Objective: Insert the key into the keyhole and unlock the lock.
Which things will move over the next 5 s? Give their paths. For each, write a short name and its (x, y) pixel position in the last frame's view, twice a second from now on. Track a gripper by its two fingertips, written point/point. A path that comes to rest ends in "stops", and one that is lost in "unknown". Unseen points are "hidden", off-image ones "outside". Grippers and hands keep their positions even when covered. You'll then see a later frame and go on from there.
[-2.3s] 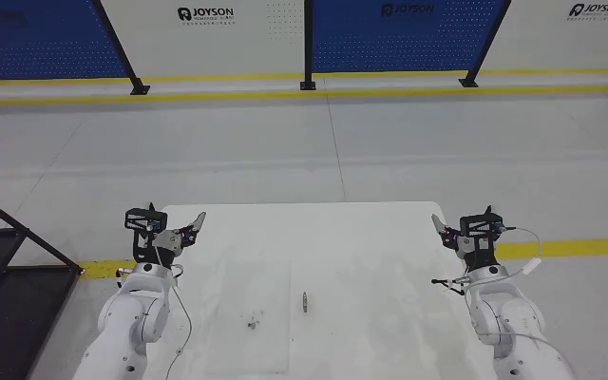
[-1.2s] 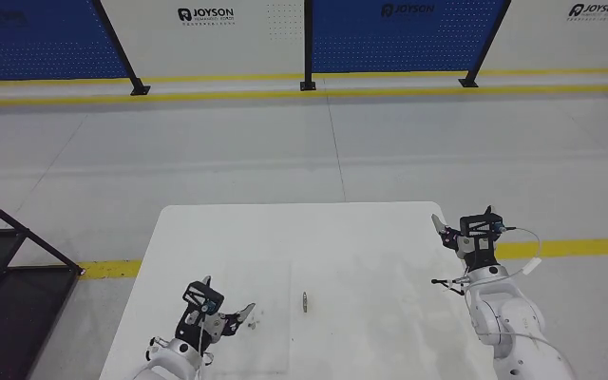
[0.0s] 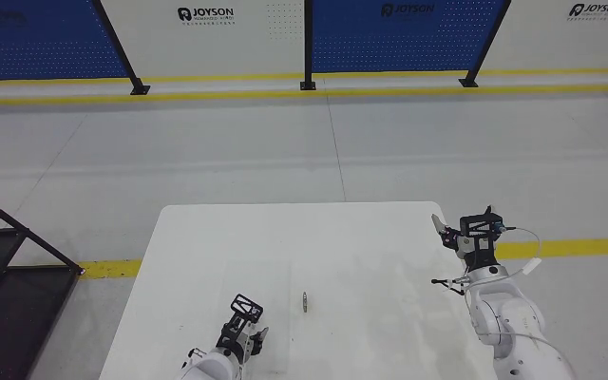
small silver key: hidden hidden hidden hidden (252, 304) (235, 304) stops
brass padlock: (305, 302) (305, 302) (305, 302) (305, 302) (305, 302) (305, 302) (305, 302) (305, 302) (305, 302) (305, 302) (309, 290)
robot's left gripper: (238, 313)/(272, 334) (246, 315)/(265, 327) (253, 319)/(257, 322) (251, 317)/(251, 318) (253, 305)/(253, 305) (234, 302)/(235, 303) stops
robot's right gripper: (430, 217)/(491, 210) (430, 217)/(491, 210) (430, 217)/(492, 210) (430, 217)/(491, 210) (430, 217)/(492, 210) (371, 268)/(421, 238) (302, 358)/(332, 303) (292, 332)/(331, 294) (287, 322)/(325, 291) (294, 306)/(311, 293) (300, 289)/(301, 289)

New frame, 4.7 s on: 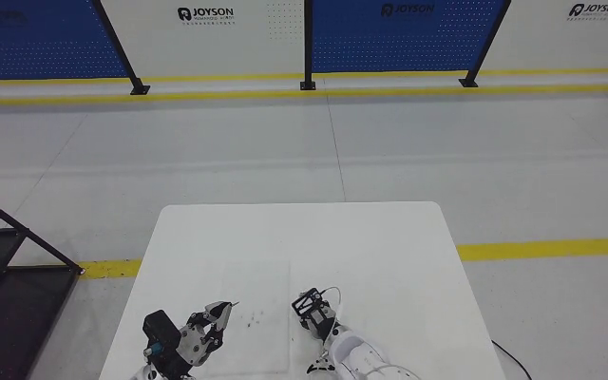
small silver key: (234, 304) (238, 301) (259, 304) (276, 305) (280, 299) (286, 296) (293, 298) (297, 296) (299, 295) stops
brass padlock: (305, 302) (312, 281) (321, 287) (328, 291) (326, 289) (324, 288) stops
robot's left gripper: (232, 303)/(232, 303) (237, 300)/(237, 300) (253, 307)/(253, 307) (268, 303)/(268, 303) (270, 300)/(270, 300) (280, 294)/(280, 294) (286, 294)/(286, 295) (288, 292)/(288, 292) (291, 291)/(291, 292) (295, 291)/(295, 291) (295, 289)/(295, 289)
robot's right gripper: (299, 300)/(304, 297) (305, 277)/(307, 276) (315, 287)/(315, 286) (325, 290)/(325, 288) (323, 284)/(323, 282) (318, 286)/(318, 285) stops

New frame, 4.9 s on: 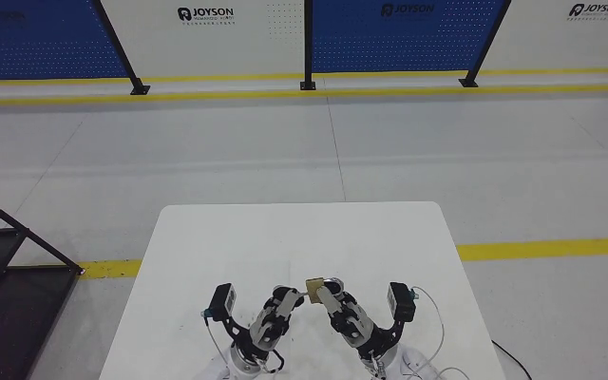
robot's left gripper: (295, 289)/(295, 290) (296, 289)/(296, 289) (297, 289)/(297, 290) (298, 289)/(298, 290) (298, 290)/(298, 290) (297, 290)/(297, 290) (299, 291)/(299, 291) (300, 288)/(300, 294) (296, 281)/(296, 302) (299, 287)/(299, 303) (301, 290)/(301, 300)

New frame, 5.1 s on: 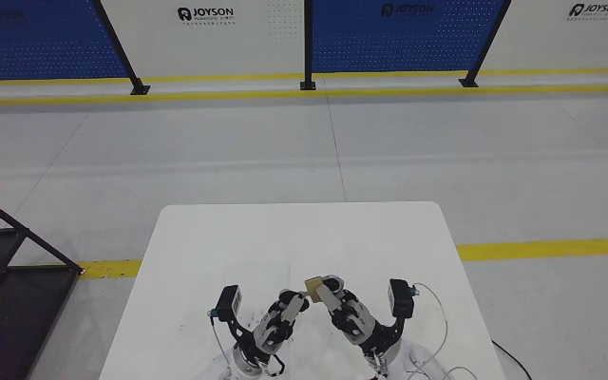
robot's left gripper: (301, 293)/(301, 298) (301, 296)/(301, 296) (303, 295)/(303, 296) (305, 297)/(305, 298) (307, 297)/(307, 297) (310, 294)/(311, 295) (311, 298)/(311, 299) (312, 300)/(312, 300) (314, 299)/(314, 300) (305, 290)/(314, 311) (309, 294)/(309, 310)

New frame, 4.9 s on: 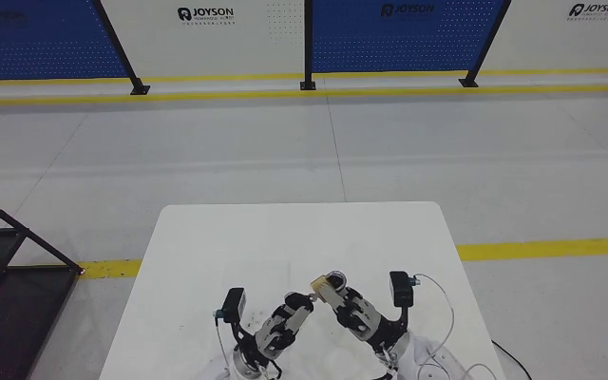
small silver key: (315, 294) (315, 296) (314, 297) (314, 297) (314, 297) (314, 298) (315, 299) (316, 299) (317, 300) (315, 299) (279, 321)
brass padlock: (326, 285) (325, 287) (325, 288) (325, 288) (326, 288) (326, 288) (326, 288) (326, 288) (327, 287) (325, 285) (282, 306)
robot's left gripper: (306, 295)/(306, 312) (310, 295)/(310, 298) (312, 297)/(311, 300) (312, 298)/(312, 298) (314, 298)/(314, 299) (312, 300)/(312, 300) (314, 303)/(314, 304) (315, 303)/(316, 304) (318, 305)/(318, 305) (290, 286)/(319, 327) (168, 277)/(209, 313)
robot's right gripper: (320, 285)/(320, 284) (319, 286)/(319, 285) (319, 287)/(319, 286) (318, 288)/(318, 287) (318, 288)/(318, 287) (318, 288)/(319, 287) (318, 288)/(318, 287) (318, 288)/(318, 287) (317, 288)/(318, 287) (318, 285)/(318, 284) (271, 306)/(271, 305)

